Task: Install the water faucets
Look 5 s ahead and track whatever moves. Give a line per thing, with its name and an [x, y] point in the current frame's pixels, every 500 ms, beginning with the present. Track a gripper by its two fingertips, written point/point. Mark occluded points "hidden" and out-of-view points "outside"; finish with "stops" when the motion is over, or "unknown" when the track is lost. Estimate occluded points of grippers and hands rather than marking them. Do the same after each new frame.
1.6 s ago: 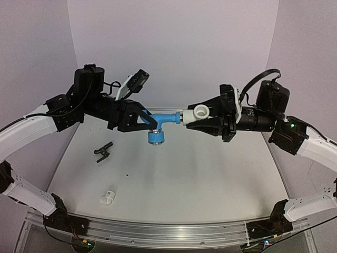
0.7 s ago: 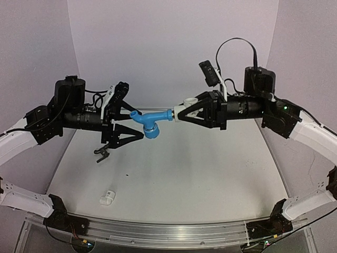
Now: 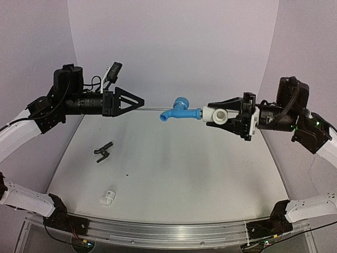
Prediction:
blue plastic faucet: [181, 110] [175, 117] [169, 123] [164, 124] [158, 120] [150, 120] [156, 122] [173, 119] [178, 134] [175, 139] [170, 138]
white pipe fitting: [215, 115] [211, 123] [206, 130] [201, 131] [195, 125] [187, 120] [192, 121] [212, 118] [213, 133] [210, 137] [206, 134]
left gripper: [144, 102]/[144, 103] [152, 111]/[151, 115] [159, 120]/[157, 126] [162, 124]/[160, 129] [159, 124]/[157, 122] [153, 129]/[150, 122] [153, 134]/[151, 123] [157, 130]/[158, 116] [164, 122]/[161, 123] [168, 129]/[165, 137] [168, 133]/[169, 137]
right gripper: [206, 124]/[208, 105] [201, 130]/[202, 112] [196, 136]/[197, 120] [191, 138]/[192, 121] [185, 134]/[187, 115] [178, 130]/[179, 115] [183, 129]/[185, 116] [202, 126]/[205, 108] [204, 139]/[205, 123] [201, 142]/[202, 128] [196, 141]/[198, 124]

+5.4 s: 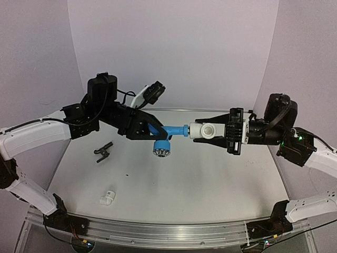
blue plastic faucet: [165, 137] [160, 141] [158, 133] [163, 114] [178, 106] [178, 125] [171, 133] [172, 129] [166, 118] [161, 111] [159, 112]
white pipe fitting: [203, 131] [195, 130] [193, 123] [200, 109] [215, 110] [214, 134] [206, 140] [206, 138] [203, 122] [200, 112] [199, 113]
left gripper: [167, 136]/[172, 136] [165, 142]/[163, 135] [162, 143]/[158, 128] [160, 137]/[154, 118] [154, 109]/[154, 110] [166, 113]/[166, 128] [174, 128]/[170, 135] [174, 132]/[172, 133] [169, 125]/[167, 122] [166, 122]/[163, 114] [164, 124]/[161, 113]
right gripper: [193, 140]/[195, 121] [186, 138]/[187, 123] [184, 130]/[186, 117] [190, 118]/[193, 102] [204, 119]/[208, 100] [204, 139]/[206, 124] [198, 144]/[197, 132] [198, 144]/[198, 127] [194, 131]/[196, 113] [191, 121]/[193, 105] [190, 120]/[192, 106]

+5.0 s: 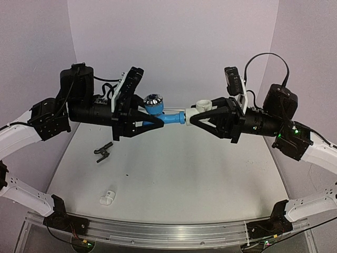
blue plastic faucet: [159, 112] [158, 115] [171, 99] [184, 116] [176, 134] [172, 144] [169, 140] [161, 133] [161, 119] [178, 107] [174, 131]
white pipe fitting: [199, 113] [198, 114] [214, 102] [226, 120] [214, 137] [209, 145] [207, 136] [199, 122] [199, 111] [218, 112] [211, 143]
left gripper: [164, 124]/[161, 113] [168, 133]/[166, 117] [159, 135]/[162, 117] [156, 116]/[154, 115] [164, 127]/[162, 136] [172, 140]/[176, 147] [171, 140]/[175, 138] [165, 136]/[164, 126] [161, 140]/[158, 119] [156, 136]/[156, 121] [159, 124]/[163, 134]
right gripper: [190, 120]/[192, 106] [189, 122]/[191, 107] [202, 113]/[206, 94] [215, 129]/[219, 108] [205, 142]/[207, 127] [200, 150]/[201, 136] [197, 145]/[199, 125] [190, 131]/[191, 115] [188, 120]/[191, 103] [206, 122]/[211, 100] [202, 148]/[203, 133]

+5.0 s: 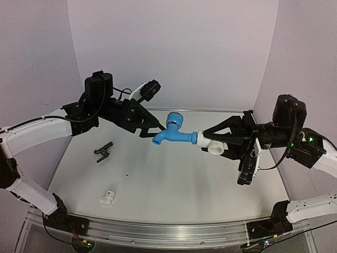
blue plastic faucet: [174, 131] [168, 137] [161, 123] [152, 114] [157, 103] [176, 124] [171, 138] [166, 139] [163, 133] stops
white pipe fitting: [211, 143] [204, 147] [200, 129] [191, 114] [198, 104] [217, 127] [208, 139] [203, 138] [199, 125] [195, 119] [192, 114]
left gripper: [159, 124]/[163, 134] [168, 137]/[165, 141] [162, 130]/[160, 126] [156, 125]/[155, 115] [152, 136]/[152, 113] [137, 116]/[148, 110] [158, 120]/[160, 131] [165, 136]/[172, 138] [170, 134]/[167, 126] [167, 137]/[164, 124] [163, 141]/[160, 118]
right gripper: [202, 149]/[203, 134] [196, 153]/[196, 138] [190, 140]/[191, 118] [182, 122]/[184, 107] [187, 115]/[190, 96] [206, 134]/[211, 114] [200, 145]/[200, 130] [194, 144]/[195, 127] [190, 136]/[192, 115] [186, 130]/[188, 111] [183, 125]/[186, 106]

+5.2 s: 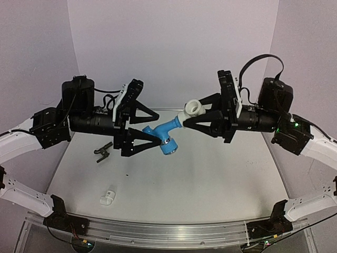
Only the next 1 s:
blue plastic faucet: [163, 135] [184, 117] [182, 123]
white pipe fitting: [192, 113] [214, 123] [209, 140]
left gripper: [162, 142]/[159, 116] [151, 108]/[150, 107] [163, 111]/[167, 129]
right gripper: [183, 123]/[185, 105] [205, 131]/[208, 112] [201, 144]/[203, 133]

